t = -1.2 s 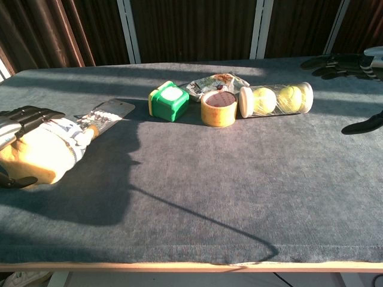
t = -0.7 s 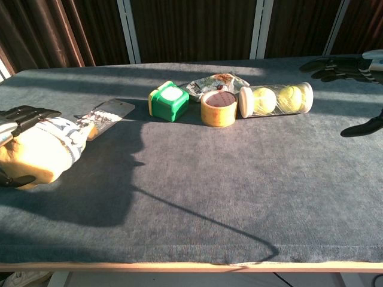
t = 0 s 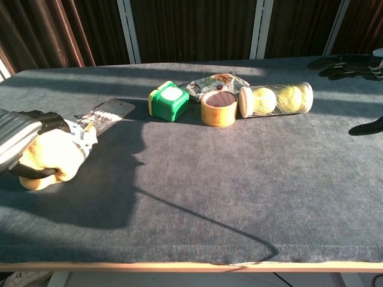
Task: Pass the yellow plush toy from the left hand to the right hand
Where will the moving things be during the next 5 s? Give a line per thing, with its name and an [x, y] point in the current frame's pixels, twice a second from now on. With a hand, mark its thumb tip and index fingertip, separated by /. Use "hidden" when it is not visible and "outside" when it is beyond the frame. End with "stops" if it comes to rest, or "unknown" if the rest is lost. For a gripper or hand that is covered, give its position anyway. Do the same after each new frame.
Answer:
yellow plush toy: [55, 153] [107, 128] [170, 147] [189, 162] [182, 150] [189, 155] [197, 161] [197, 162] [202, 158] [245, 134] [334, 122]
left robot hand: [56, 171]/[70, 131] [106, 149]/[122, 107] [168, 167]/[185, 120] [187, 186]/[212, 121] [131, 173]/[161, 105] outside outside outside outside outside outside
right robot hand: [349, 132]/[307, 66] [360, 124]/[317, 51] [370, 102]/[335, 25] outside outside outside [313, 126]/[273, 54] [212, 158]/[174, 104] [203, 162]/[178, 118] [245, 137]/[234, 99] [340, 130]/[327, 84]

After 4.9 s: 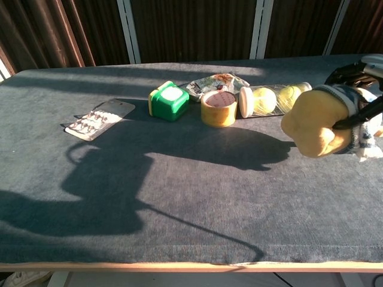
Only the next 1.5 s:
yellow plush toy: [330, 121] [345, 123] [344, 117] [344, 121]
right robot hand: [333, 126]/[324, 86] [358, 141]/[336, 78] outside outside

